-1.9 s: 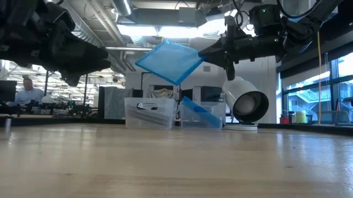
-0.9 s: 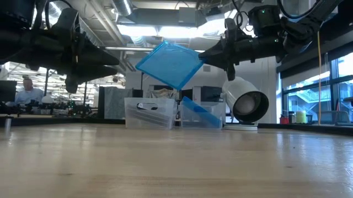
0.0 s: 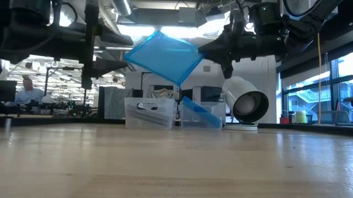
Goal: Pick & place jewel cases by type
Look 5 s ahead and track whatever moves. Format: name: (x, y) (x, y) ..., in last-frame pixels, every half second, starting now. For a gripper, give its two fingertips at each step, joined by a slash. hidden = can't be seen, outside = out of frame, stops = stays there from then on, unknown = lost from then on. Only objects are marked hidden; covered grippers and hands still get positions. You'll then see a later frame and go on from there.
blue translucent jewel case: (165, 57) (163, 52) (165, 45) (168, 43) (174, 45) (185, 58) (186, 67) (191, 82) (196, 96) (198, 105) (198, 109)
robot's left gripper: (129, 63)/(133, 44) (134, 57)/(136, 41) (136, 41)/(137, 35) (137, 40)/(137, 37) (145, 44)/(145, 42) (164, 54)/(165, 52) (171, 54)/(172, 53) (178, 75)/(179, 74) (180, 81)/(182, 80) (183, 80)/(186, 77) (177, 84)/(182, 79)
robot's right gripper: (198, 50)/(198, 54) (199, 46)/(199, 50) (199, 46)/(199, 50) (200, 40)/(199, 47) (215, 24)/(213, 34) (234, 29)/(231, 40) (243, 46)/(243, 54) (251, 58)/(251, 65) stops

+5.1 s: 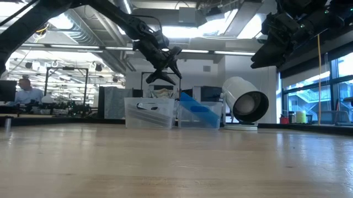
robot's left gripper: (176, 84)/(181, 79) (169, 50)/(172, 45) (139, 32)/(138, 24) (114, 46)/(112, 38) (105, 38)/(101, 30) (100, 53)/(98, 46) stops
robot's right gripper: (251, 60)/(251, 67) (256, 67)/(255, 73) (274, 54)/(269, 63) (282, 44)/(276, 53) (283, 49)/(277, 57) (281, 53)/(276, 61) (281, 61)/(277, 68) (283, 67)/(280, 76) stops

